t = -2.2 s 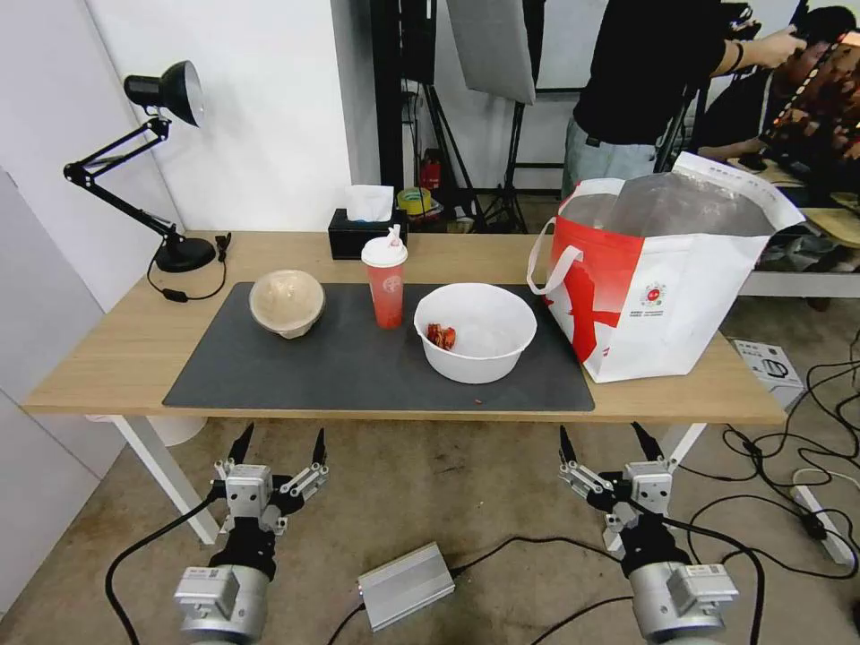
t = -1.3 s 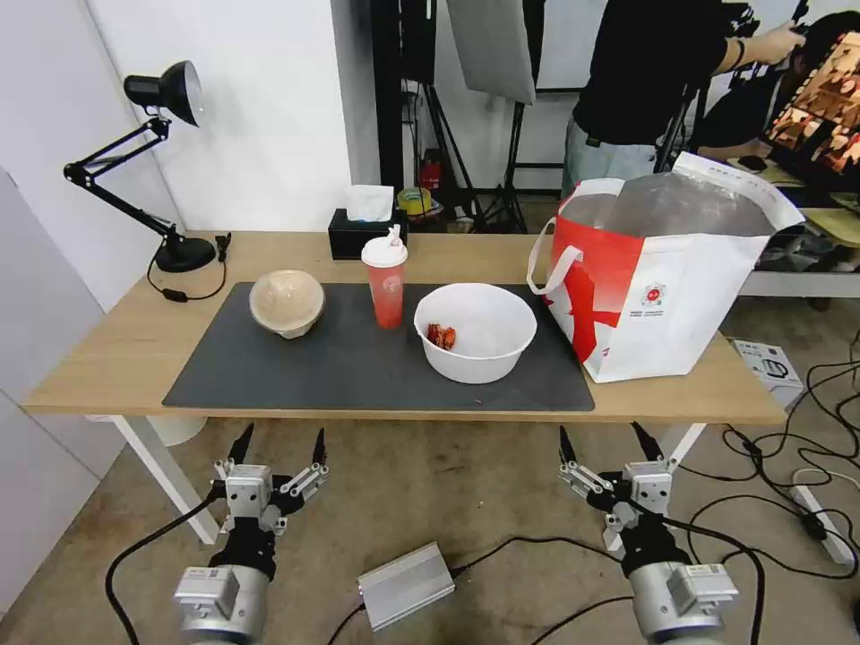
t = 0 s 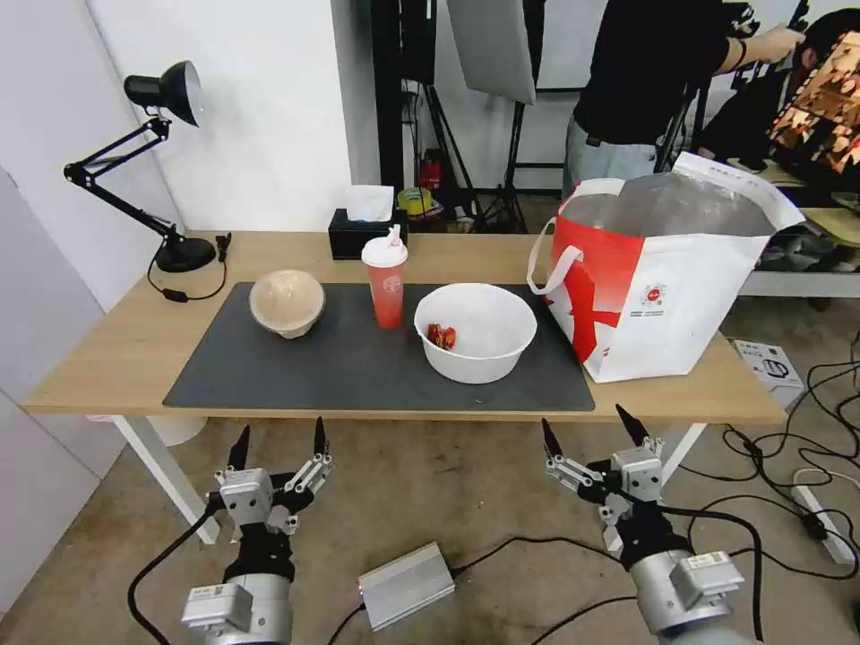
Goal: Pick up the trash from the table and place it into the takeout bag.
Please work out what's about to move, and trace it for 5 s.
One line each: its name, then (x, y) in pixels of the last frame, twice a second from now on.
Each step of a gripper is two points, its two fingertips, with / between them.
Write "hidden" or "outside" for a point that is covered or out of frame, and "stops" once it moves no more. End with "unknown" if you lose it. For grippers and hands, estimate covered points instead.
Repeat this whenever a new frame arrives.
robot's right gripper: (619, 408)/(546, 422) (605, 372)/(534, 395) (579, 317)/(516, 360) (547, 307)/(495, 361) (521, 319)/(483, 383) (508, 314)/(480, 378) (495, 319)/(474, 380) (491, 317)/(473, 375) (487, 319)/(471, 377) (481, 313)/(470, 368) (476, 313)/(467, 367)

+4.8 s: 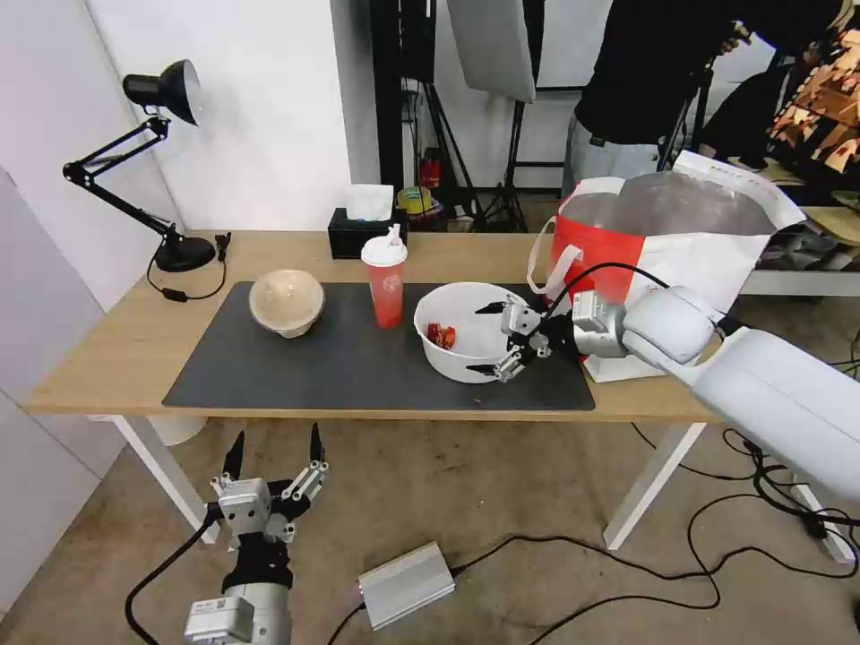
white plastic bowl with food scraps: (474, 332) (474, 332) (474, 332) (474, 331) (472, 327) (470, 324) (470, 319) (486, 311) (490, 306) (486, 308) (481, 312)
robot's left gripper: (241, 438)/(317, 427) (238, 436)/(314, 424) (236, 435)/(313, 424) (234, 435)/(311, 424) (232, 437)/(309, 425) (228, 437)/(306, 425) (231, 437)/(309, 424) (231, 437)/(309, 425) (231, 436)/(309, 423) (222, 431)/(303, 418) (219, 430)/(300, 416)
robot's right gripper: (479, 312)/(469, 367) (473, 317)/(465, 370) (472, 323)/(468, 376) (470, 327)/(466, 379) (471, 332)/(468, 382) (466, 337)/(463, 377) (464, 349)/(463, 362) (466, 352)/(466, 352) (470, 346)/(470, 346) (458, 339)/(458, 339) (451, 352)/(451, 352)

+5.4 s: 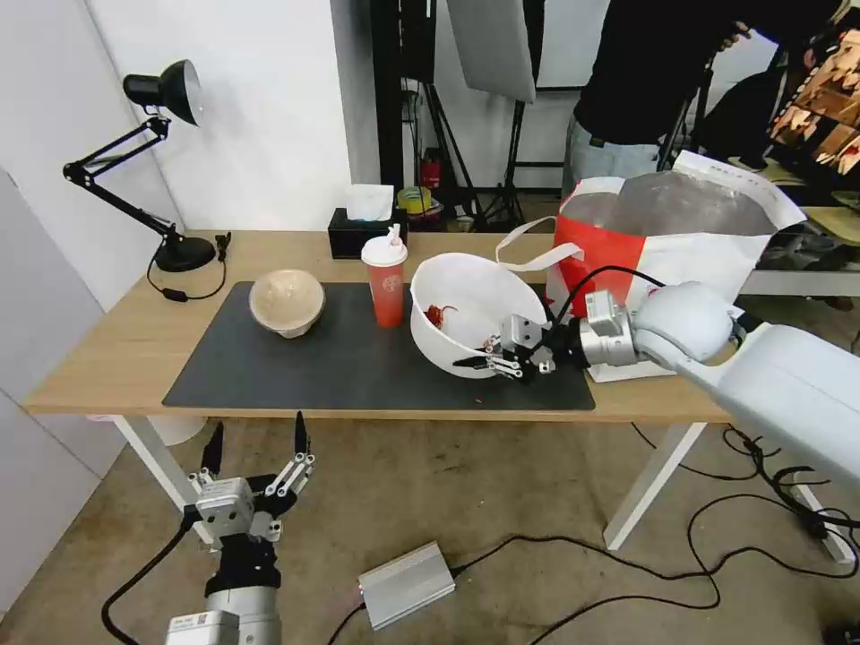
white plastic bowl with food scraps: (477, 314) (481, 307) (485, 300) (484, 272) (487, 229) (504, 190) (527, 163) (562, 153) (596, 144) (625, 148) (636, 167)
robot's right gripper: (457, 364)/(457, 365) (467, 378)/(467, 379) (473, 369)/(473, 369) (471, 322)/(471, 323) (477, 279)/(477, 279) (490, 228)/(490, 228) (515, 200)/(515, 200) (543, 172)/(543, 173) (582, 170)/(582, 170) (609, 184)/(609, 184) (614, 190)/(614, 190)

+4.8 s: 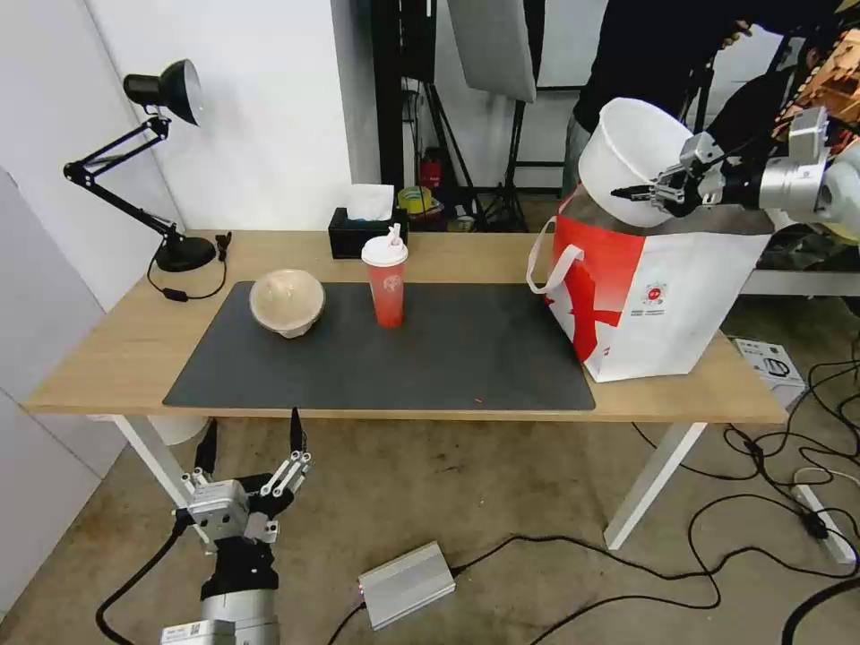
white plastic bowl with food scraps: (638, 161) (633, 176) (627, 183) (620, 206) (614, 226) hidden hidden hidden hidden hidden hidden
robot's right gripper: (616, 191)/(616, 191) (611, 195)/(611, 195) (605, 201)/(605, 201) (615, 193)/(609, 199) (629, 176)/(608, 199) (642, 170)/(614, 201) (663, 140)/(622, 166) (684, 129)/(627, 156) (703, 152)/(628, 172) (676, 189)/(595, 201) (652, 286)/(576, 289)

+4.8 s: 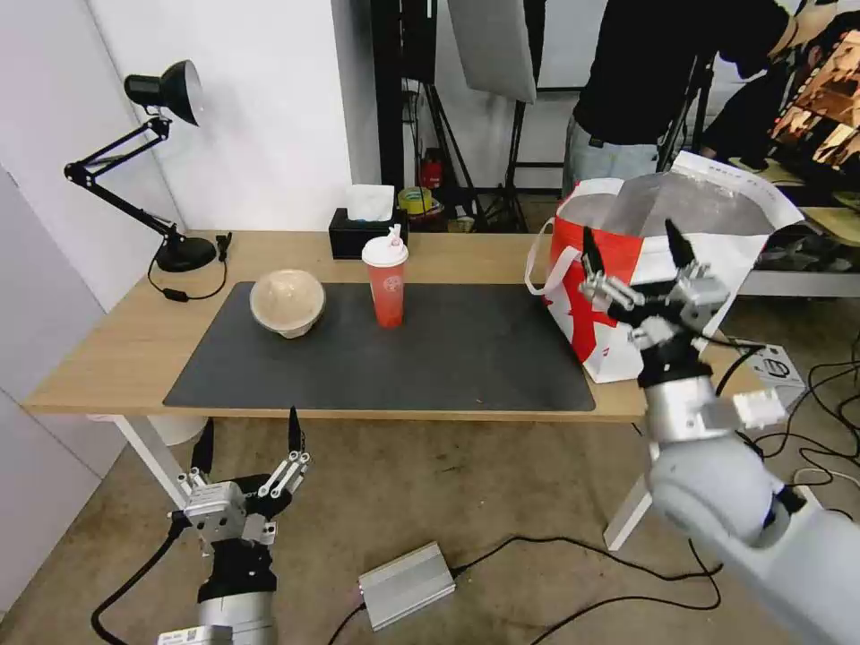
robot's right gripper: (665, 230)/(586, 238) (637, 335)/(564, 337) (611, 395)/(540, 403) (605, 415)/(536, 423) (608, 418)/(539, 425) (607, 414)/(537, 422) (560, 339)/(496, 364) (512, 313)/(457, 349) (473, 294)/(425, 332) (448, 277)/(400, 310) (435, 279)/(387, 307)

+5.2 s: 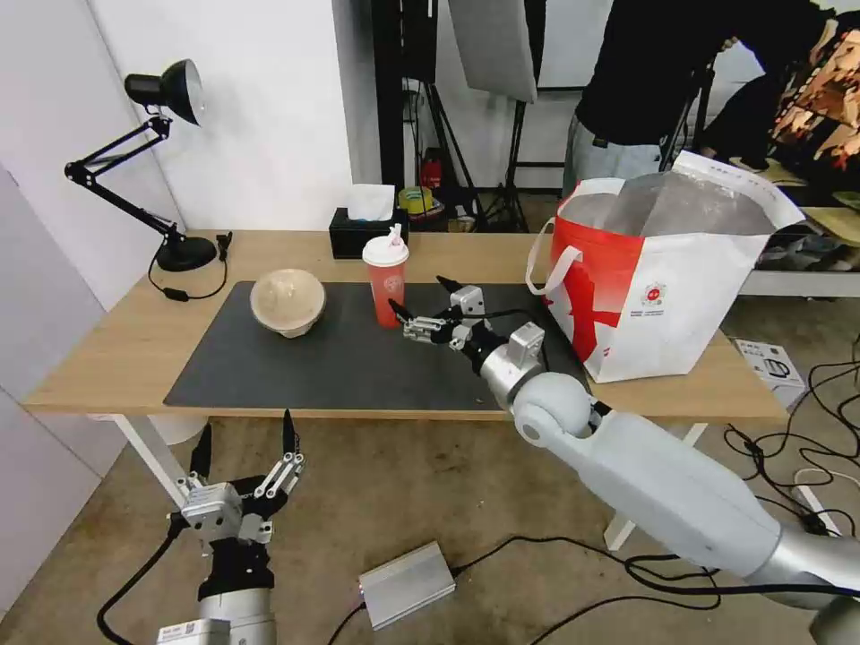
robot's left gripper: (207, 432)/(289, 415) (208, 433)/(289, 416) (211, 436)/(291, 420) (215, 438)/(295, 422) (215, 437)/(295, 421) (217, 437)/(297, 421) stops
robot's right gripper: (438, 278)/(391, 301) (445, 273)/(399, 288) (440, 277)/(394, 289) (438, 281)/(393, 291) (430, 281)/(387, 290) (424, 280)/(381, 289) (415, 278)/(373, 286) (413, 274)/(371, 282) (412, 276)/(371, 284) (403, 271)/(362, 278) (388, 275)/(366, 279)

